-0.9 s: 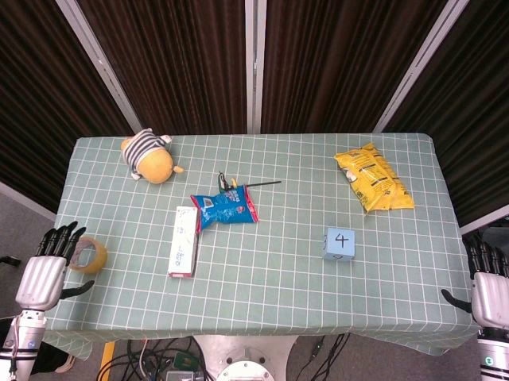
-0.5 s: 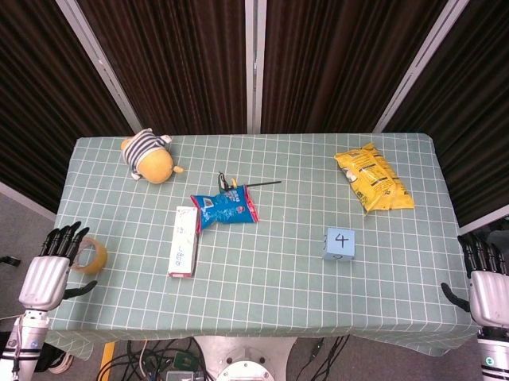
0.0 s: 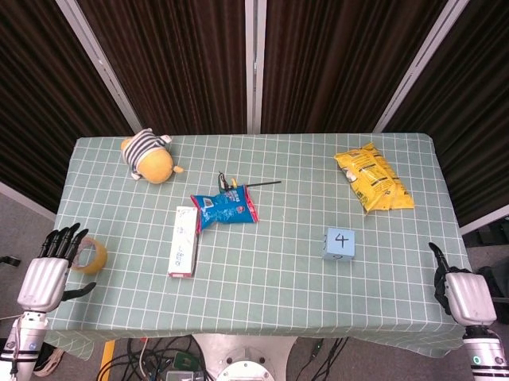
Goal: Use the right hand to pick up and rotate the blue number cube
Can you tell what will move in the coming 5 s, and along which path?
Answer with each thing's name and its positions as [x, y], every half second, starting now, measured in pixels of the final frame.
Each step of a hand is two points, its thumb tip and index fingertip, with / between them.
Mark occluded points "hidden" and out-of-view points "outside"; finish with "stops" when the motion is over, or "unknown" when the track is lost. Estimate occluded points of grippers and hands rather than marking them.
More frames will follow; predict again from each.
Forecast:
blue number cube: [339, 244] [339, 244] [338, 244] [333, 243] [323, 240] [316, 238] [310, 241] [306, 241] [305, 238] [309, 240] [313, 244]
left robot hand: [95, 283]/[87, 229] [91, 284]/[82, 231] [90, 284]/[81, 230] [88, 283]/[80, 230] [86, 283]/[76, 230] [82, 283]/[72, 230] [80, 283]/[69, 230] [79, 283]/[67, 230] stops
right robot hand: [438, 275]/[430, 244] [409, 268]/[392, 242] [385, 258]/[368, 237] [364, 250]/[347, 232] [348, 241]/[330, 225] [332, 238]/[312, 222] [322, 242]/[301, 227] [315, 244]/[294, 230] [311, 243]/[292, 230] [310, 246]/[296, 240] [312, 248]/[300, 246]

